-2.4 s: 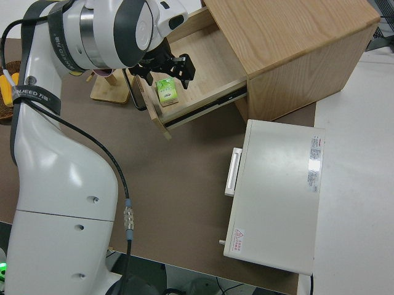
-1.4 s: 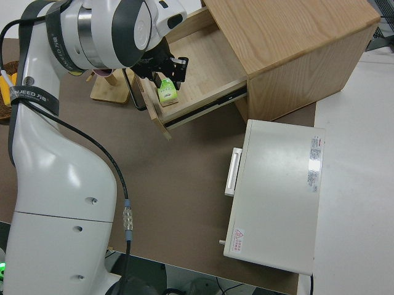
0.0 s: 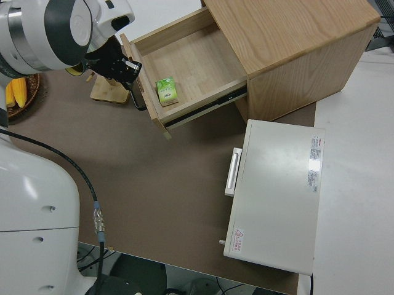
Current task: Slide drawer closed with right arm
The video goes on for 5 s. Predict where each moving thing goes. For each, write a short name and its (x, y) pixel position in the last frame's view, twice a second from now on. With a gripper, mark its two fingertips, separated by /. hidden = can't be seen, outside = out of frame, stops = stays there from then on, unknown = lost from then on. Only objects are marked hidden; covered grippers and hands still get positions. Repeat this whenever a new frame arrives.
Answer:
wooden drawer with black handle: (183, 71) (183, 71) (183, 71) (183, 71) (183, 71) (183, 71) (184, 71) (185, 71) (186, 70) (198, 65) (215, 57)
small green carton: (167, 92) (167, 92) (167, 92) (167, 92) (167, 92) (167, 92) (167, 91) (169, 91) (170, 90) (182, 84) (198, 77)
black robot gripper: (128, 89)/(131, 90) (102, 97)/(105, 96) (80, 104)/(83, 101) (81, 109)/(84, 106) (90, 109)/(94, 106) (99, 108)/(103, 105) (109, 107)/(114, 104) (121, 105)/(125, 102) (133, 103)/(137, 101) (150, 98)/(154, 96) (168, 92)/(172, 90)

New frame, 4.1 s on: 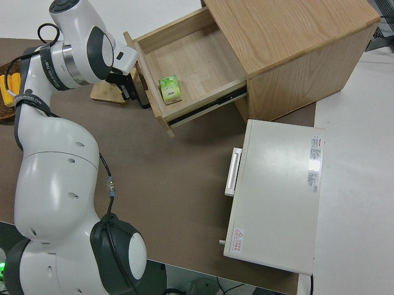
wooden drawer with black handle: (187, 70) (203, 63) (219, 55) (234, 48) (243, 44) (249, 41) (256, 38) (259, 36) (261, 36) stops
small green carton: (171, 90) (186, 82) (202, 75) (217, 68) (225, 65) hidden hidden hidden hidden hidden hidden
black robot gripper: (137, 103)/(140, 100) (155, 97)/(158, 94) (173, 90)/(176, 88) (190, 85)/(194, 82) (199, 81)/(203, 79) (207, 78)/(211, 76) (215, 75)/(219, 73) (212, 75)/(216, 73) (202, 78)/(205, 75) (191, 81)/(195, 78) (168, 89)/(171, 87)

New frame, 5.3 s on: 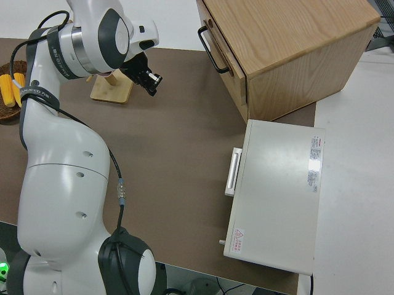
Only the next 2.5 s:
black robot gripper: (151, 95)/(155, 93) (152, 98)/(155, 96) (153, 101)/(156, 100) (152, 103)/(159, 103) (145, 102)/(170, 103) (140, 102)/(177, 103)

